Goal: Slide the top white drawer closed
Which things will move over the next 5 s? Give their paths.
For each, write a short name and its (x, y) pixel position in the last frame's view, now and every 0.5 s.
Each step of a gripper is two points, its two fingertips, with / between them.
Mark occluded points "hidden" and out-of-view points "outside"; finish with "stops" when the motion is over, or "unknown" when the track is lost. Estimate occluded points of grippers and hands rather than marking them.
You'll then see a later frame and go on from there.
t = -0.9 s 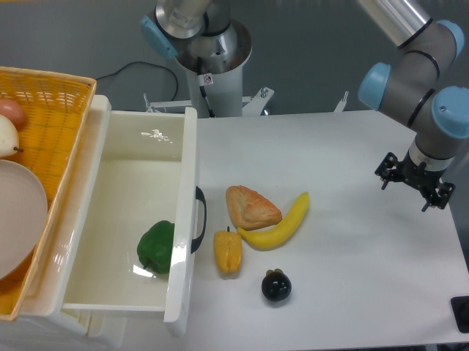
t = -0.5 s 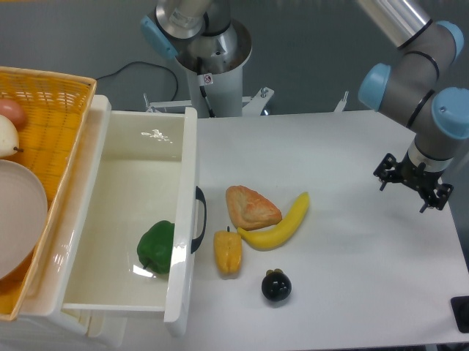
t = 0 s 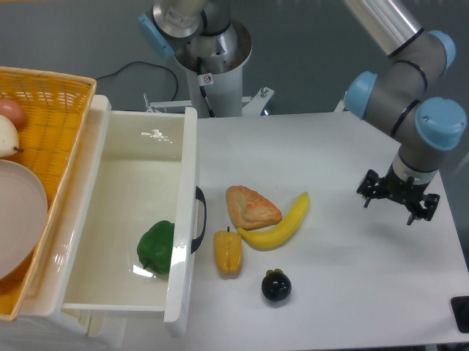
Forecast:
white drawer with black handle: (135, 216) (135, 216) (135, 216) (135, 216) (135, 216) (135, 216) (134, 216) (130, 216) (124, 216) (118, 216) (111, 217)
green bell pepper: (158, 247) (158, 247) (158, 247) (158, 247) (158, 247) (158, 247) (156, 247) (151, 247) (141, 247) (132, 247) (120, 245)
gripper: (410, 218)/(371, 202) (374, 234)/(341, 229) (334, 249)/(320, 246) (284, 261)/(273, 259) (236, 245)/(225, 242) (225, 240)/(225, 240) (217, 239)/(217, 239) (205, 238)/(205, 238) (195, 238)/(195, 238) (186, 237)/(186, 237) (173, 235)/(173, 235)

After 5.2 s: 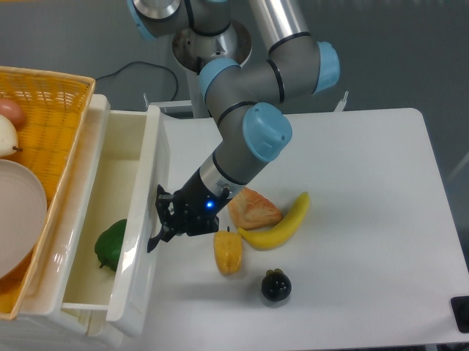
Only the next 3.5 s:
white drawer with black handle: (109, 217) (101, 218) (96, 219) (91, 219) (86, 218) (86, 218) (86, 218) (87, 212)
green bell pepper: (116, 245) (100, 244) (88, 243) hidden hidden hidden hidden hidden
gripper: (169, 235)/(169, 235) (153, 233)/(153, 233) (143, 232)/(143, 232) (130, 231)/(130, 231) (125, 231)/(125, 231) (165, 243)/(145, 233) (272, 241)/(229, 227) (362, 218)/(322, 198)

